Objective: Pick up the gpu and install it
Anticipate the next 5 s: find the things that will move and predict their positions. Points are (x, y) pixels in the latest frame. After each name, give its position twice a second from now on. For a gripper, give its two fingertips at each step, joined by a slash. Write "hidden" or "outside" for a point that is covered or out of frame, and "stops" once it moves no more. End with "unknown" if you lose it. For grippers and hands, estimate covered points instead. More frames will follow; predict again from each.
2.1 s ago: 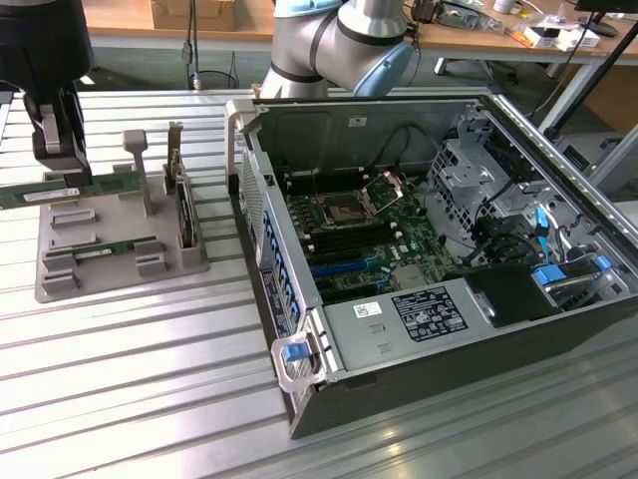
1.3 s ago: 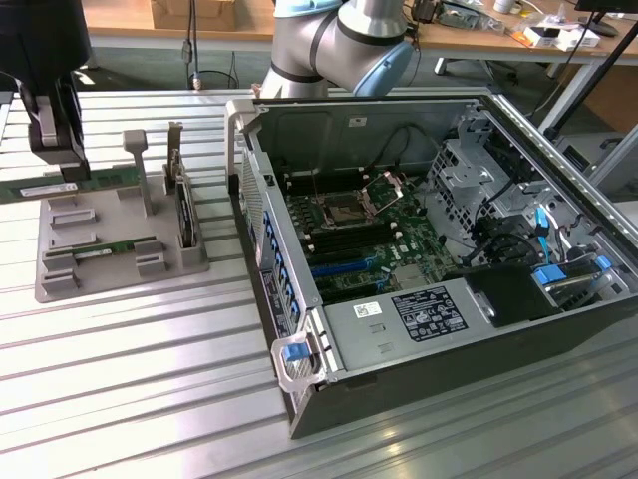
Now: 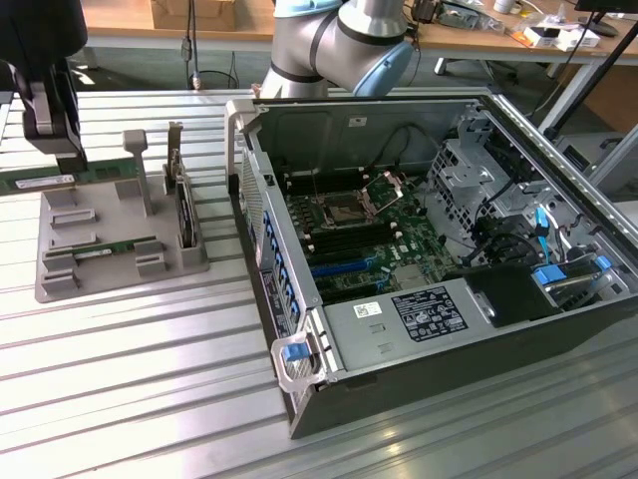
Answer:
green RAM stick with white label: (63, 177) (61, 174) (59, 170) (58, 165) (56, 161) (55, 158) (54, 155) (52, 150) (50, 146) (48, 142) (47, 137)
gripper: (73, 165)/(74, 167) (72, 162)/(72, 163) (71, 159)/(71, 160) (69, 154)/(69, 156) (67, 149)/(67, 151) (66, 146)/(66, 148) (65, 143)/(65, 145) (63, 140)/(64, 141) (62, 135)/(62, 136) (60, 131)/(60, 132) (58, 125)/(58, 126)

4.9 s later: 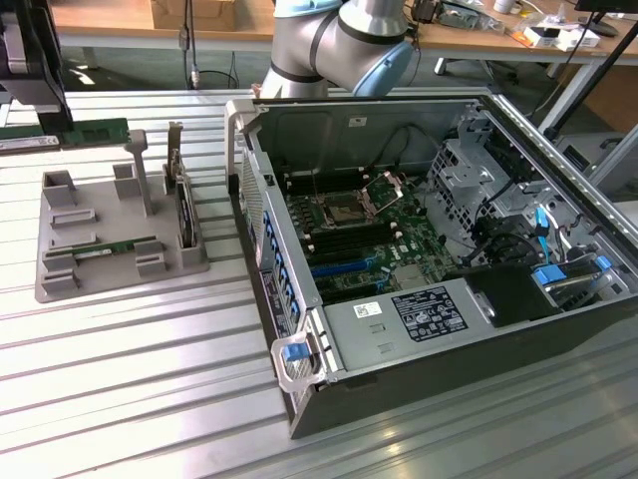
green RAM stick with white label: (47, 138) (48, 136) (50, 134) (56, 133) (66, 132) (74, 131) (82, 131) (89, 131) (96, 131) (103, 130) (110, 130)
gripper: (58, 126)/(58, 127) (56, 120)/(56, 122) (56, 120)/(56, 121) (65, 119)/(65, 121) (76, 119)/(77, 121) (86, 119)/(86, 120) (95, 118)/(95, 120) (104, 118)/(105, 120) (110, 118)/(110, 119) (115, 118)/(116, 119) (124, 117)/(124, 119)

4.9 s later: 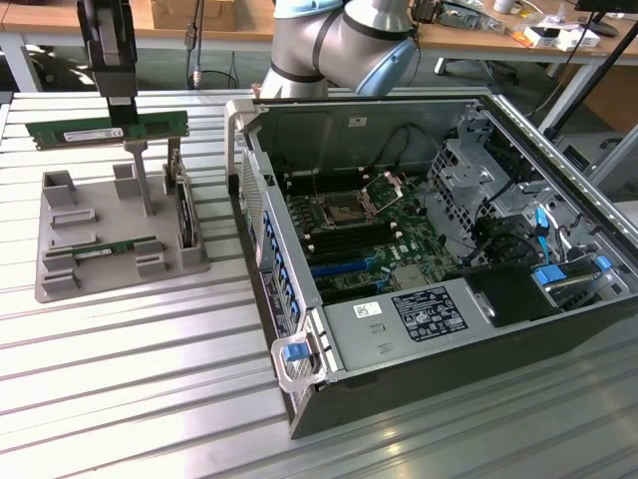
green RAM stick with white label: (109, 130) (116, 130) (122, 130) (127, 129) (133, 129) (138, 129) (146, 129) (152, 129) (159, 128) (166, 128) (174, 128)
gripper: (122, 117)/(123, 119) (130, 117)/(130, 119) (137, 117)/(137, 118) (142, 117)/(142, 118) (146, 117)/(146, 118) (151, 117)/(151, 118) (158, 116)/(159, 118) (166, 116)/(166, 117) (172, 116)/(172, 117) (180, 115)/(181, 117) (188, 115)/(188, 117)

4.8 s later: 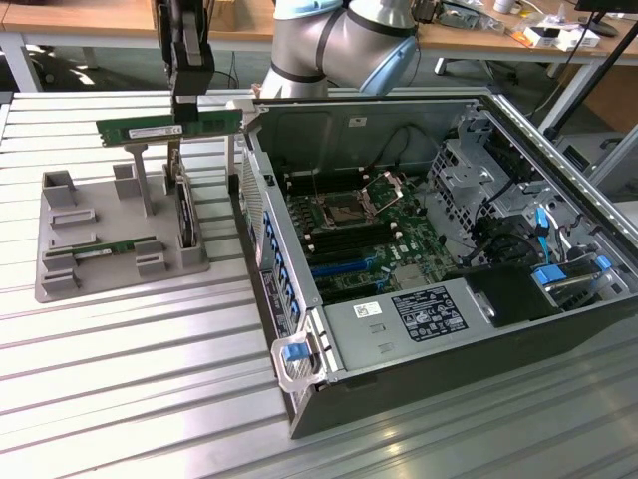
green RAM stick with white label: (170, 128) (179, 128) (187, 127) (194, 127) (202, 127) (210, 126) (218, 126) (226, 126) (233, 126) (239, 126) (247, 125)
gripper: (185, 115)/(185, 117) (193, 115)/(194, 116) (199, 115)/(200, 116) (208, 114)/(208, 116) (216, 114)/(217, 116) (225, 114)/(226, 115) (231, 114)/(232, 115) (240, 113)/(241, 115) (245, 113)/(245, 115) (252, 113)/(253, 114) (261, 113)/(262, 114)

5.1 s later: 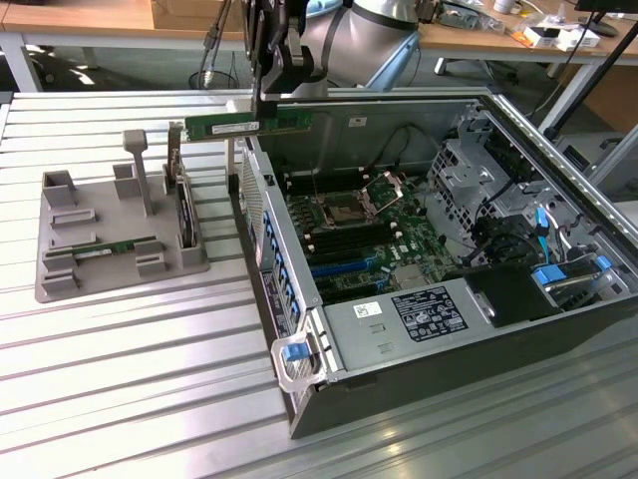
green RAM stick with white label: (248, 125) (259, 125) (269, 124) (276, 124) (282, 123) (289, 123) (296, 123) (303, 122) (309, 122) (315, 122) (320, 122)
gripper: (263, 113)/(264, 114) (272, 112)/(272, 114) (282, 112)/(282, 113) (288, 112)/(288, 113) (296, 111)/(296, 113) (302, 111)/(303, 113) (308, 111)/(309, 112) (315, 111)/(316, 112) (321, 111)/(322, 112) (327, 110)/(327, 112) (333, 110)/(334, 111)

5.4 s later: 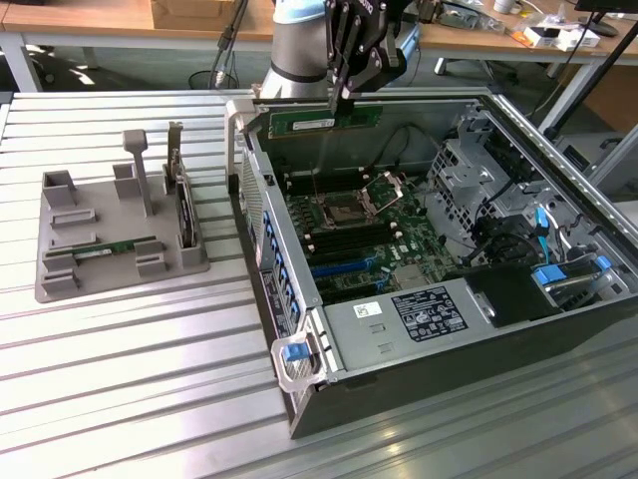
green RAM stick with white label: (325, 122) (331, 122) (337, 122) (342, 122) (348, 121) (353, 121) (360, 121) (367, 120) (374, 120) (381, 119) (388, 119)
gripper: (339, 110)/(340, 111) (345, 110)/(345, 111) (350, 110)/(351, 111) (355, 110)/(355, 111) (360, 109)/(360, 111) (366, 109)/(367, 110) (372, 109)/(372, 110) (376, 109)/(377, 110) (391, 108)/(392, 109) (395, 108)/(396, 109) (400, 108)/(401, 109)

